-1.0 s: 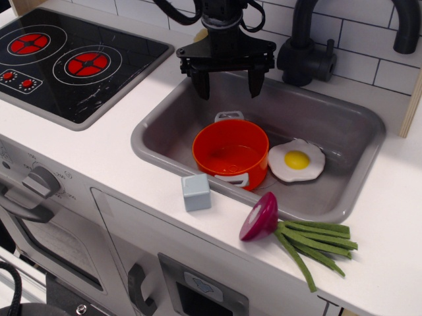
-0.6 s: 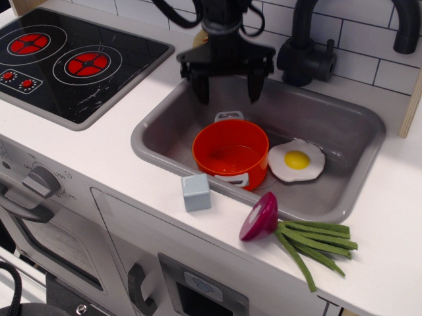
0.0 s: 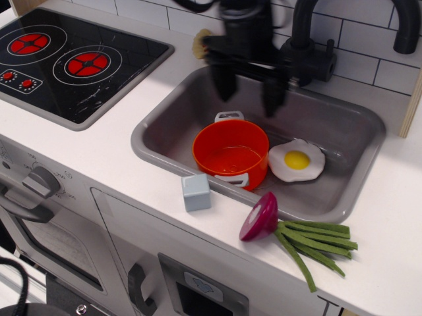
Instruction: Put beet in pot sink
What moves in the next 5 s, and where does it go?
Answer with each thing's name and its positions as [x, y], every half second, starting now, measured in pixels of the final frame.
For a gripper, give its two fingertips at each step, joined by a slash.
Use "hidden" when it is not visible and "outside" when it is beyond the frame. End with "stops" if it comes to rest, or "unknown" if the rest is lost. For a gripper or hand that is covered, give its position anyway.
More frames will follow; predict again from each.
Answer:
purple toy beet with green leaves: [291, 234] [291, 234] [291, 234] [290, 228] [290, 221] [290, 180] [290, 139] [262, 115] [255, 113] [245, 137] [240, 142]
black robot gripper: [226, 101]/[270, 116] [296, 140]/[324, 175] [318, 192]/[328, 240] [310, 211]/[316, 242] [303, 230]/[305, 245] [302, 184]/[307, 197] [302, 138]/[309, 148] [273, 112]/[280, 122] [267, 109]/[274, 118] [253, 101]/[271, 121] [243, 86]/[272, 116]

